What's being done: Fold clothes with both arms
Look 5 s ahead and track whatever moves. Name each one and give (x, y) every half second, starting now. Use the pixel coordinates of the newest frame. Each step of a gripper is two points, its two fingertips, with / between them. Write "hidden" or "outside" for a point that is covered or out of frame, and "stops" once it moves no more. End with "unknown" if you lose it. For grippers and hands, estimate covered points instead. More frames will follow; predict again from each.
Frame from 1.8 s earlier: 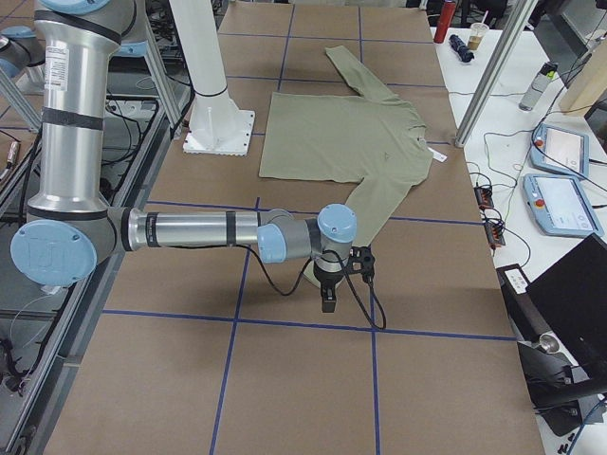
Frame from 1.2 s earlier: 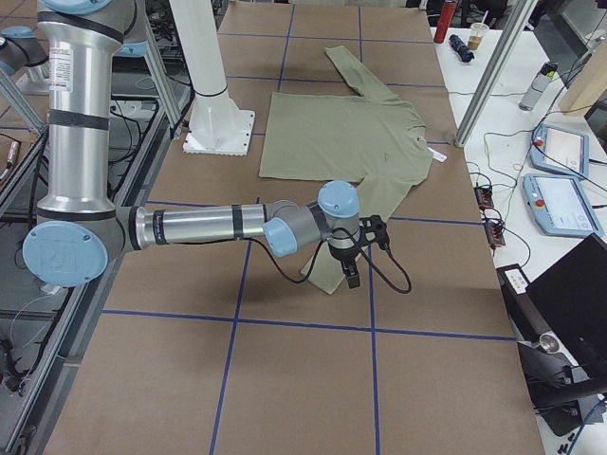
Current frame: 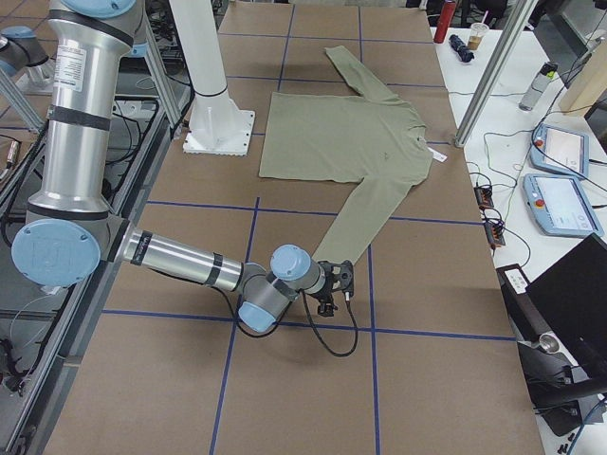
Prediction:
olive green long-sleeve shirt: (349, 149) (349, 149) (349, 149) (349, 149) (349, 148) (349, 148) (349, 145) (348, 141) (348, 137) stops
robot's right gripper: (335, 283)/(335, 308) (335, 278)/(336, 298) (333, 277)/(334, 296) (331, 278)/(333, 295) (332, 281)/(333, 286) (334, 276)/(334, 276) (349, 233)/(349, 234) (376, 156)/(375, 157) (388, 93)/(388, 94) (378, 80)/(378, 80) (370, 74)/(370, 75)

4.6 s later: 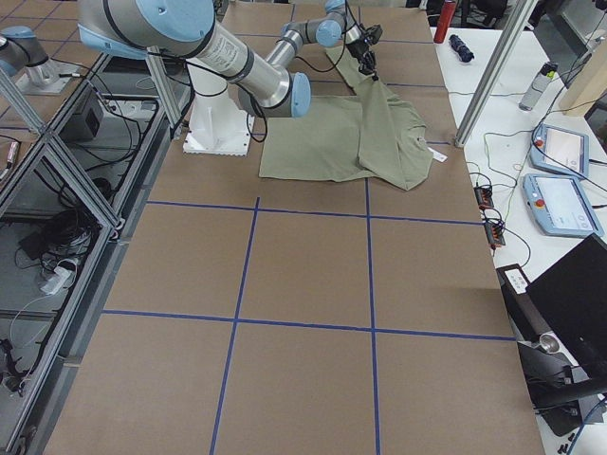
robot's left gripper: outside/(343, 0) outside/(341, 2) outside/(342, 2) outside/(345, 4) (352, 9)/(342, 17) (345, 27)/(334, 36) (341, 34)/(330, 42) (336, 40)/(325, 48) (334, 44)/(323, 51) (332, 46)/(322, 53) (330, 50)/(327, 52)
robot's right gripper: (377, 80)/(376, 80) (370, 73)/(369, 74) (367, 54)/(365, 61) (377, 58)/(372, 70) (384, 92)/(385, 107) (374, 138)/(381, 157) (364, 157)/(371, 177) stops

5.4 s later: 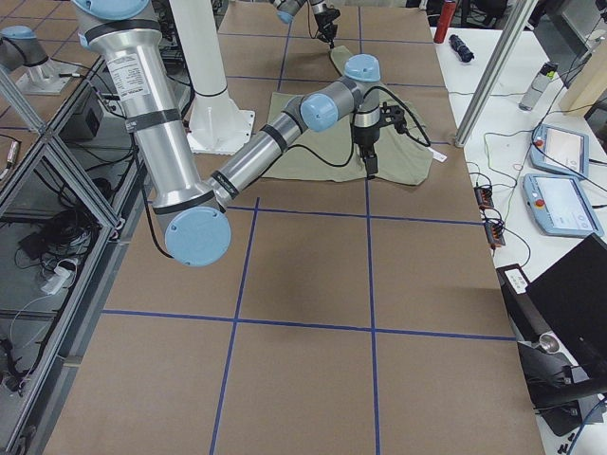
robot's left gripper: (332, 50)/(332, 50) (341, 46)/(341, 46) (367, 50)/(367, 51) (388, 66)/(388, 66) (384, 112)/(384, 112) (369, 136)/(369, 136) (372, 120)/(368, 124) (372, 73)/(363, 82) (372, 35)/(360, 44) (364, 27)/(353, 35) (360, 29)/(351, 35)
robot's right gripper: (364, 158)/(371, 178) (363, 159)/(370, 179) (362, 164)/(370, 184) (370, 179)/(381, 200) (373, 192)/(386, 216) (373, 194)/(385, 219) (374, 188)/(388, 211) (376, 152)/(385, 172) (368, 132)/(371, 146) (364, 133)/(365, 143) (360, 141)/(360, 147)

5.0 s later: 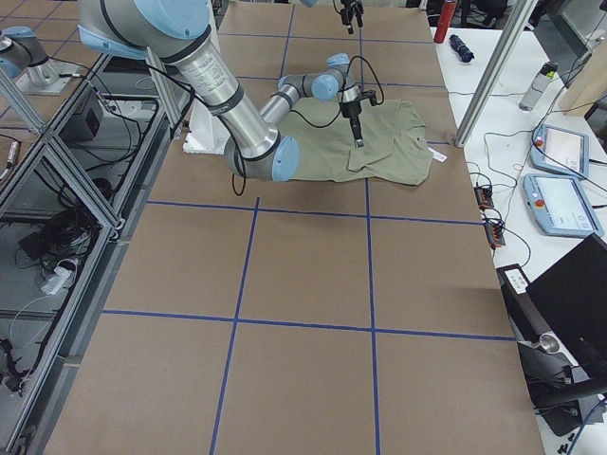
robot's left gripper: (360, 29)/(351, 35) (360, 29)/(351, 35) (360, 29)/(351, 35) (360, 29)/(351, 36) (360, 29)/(351, 36) (360, 29)/(351, 36) (360, 29)/(351, 35) (360, 29)/(351, 35) (361, 29)/(352, 35) (359, 31)/(351, 36) (345, 48)/(341, 52)
robot's right gripper: (360, 140)/(361, 147) (354, 144)/(355, 149) (356, 148)/(358, 152) (357, 149)/(358, 152) (357, 151)/(357, 152) (370, 153)/(370, 153) (381, 164)/(382, 164) (384, 168)/(385, 169) (375, 157)/(381, 167) (364, 135)/(368, 152) (338, 129)/(334, 148)

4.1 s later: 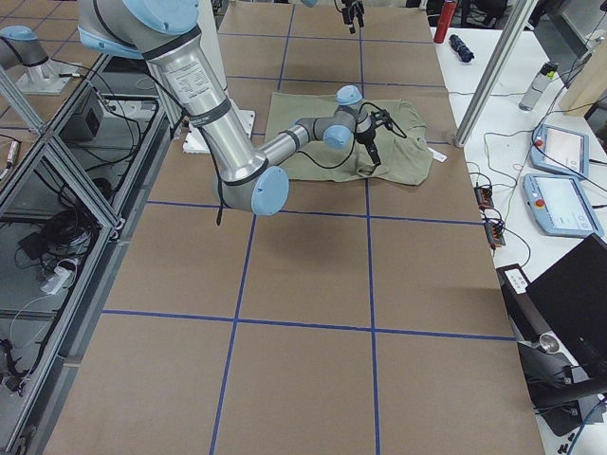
robot's left gripper: (361, 29)/(353, 35) (356, 34)/(349, 39) (339, 56)/(336, 59) (312, 75)/(313, 76) (293, 87)/(294, 88) (282, 90)/(283, 92) (278, 92)/(280, 94) (277, 93)/(278, 95) (276, 94)/(277, 97) (275, 95)/(275, 98) (273, 99)/(274, 100)
robot's right gripper: (372, 149)/(378, 164) (359, 132)/(362, 149) (329, 128)/(323, 147) (298, 136)/(288, 153) (290, 139)/(279, 157) stops

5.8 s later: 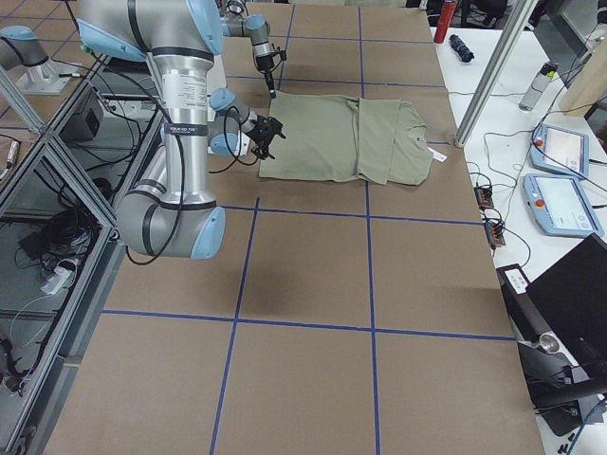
olive green long-sleeve shirt: (343, 139) (343, 139) (343, 139) (343, 139) (343, 139) (343, 139) (343, 135) (331, 128) (331, 128) (343, 133) (349, 135)
robot's left gripper: (274, 99)/(274, 99) (274, 99)/(274, 99) (274, 100)/(274, 100) (273, 100)/(273, 100) (273, 100)/(273, 100) (273, 100)/(273, 100) (273, 91)/(273, 91) (264, 52)/(264, 52) (277, 45)/(277, 45) (320, 52)/(320, 52) (358, 62)/(358, 62)
robot's right gripper: (283, 140)/(274, 158) (275, 153)/(265, 168) (271, 165)/(262, 179) (269, 167)/(260, 181) (268, 169)/(261, 180) (266, 173)/(265, 175) (264, 162)/(264, 162) (253, 130)/(252, 130) (267, 116)/(267, 116) (316, 119)/(316, 120) (354, 132)/(354, 133)

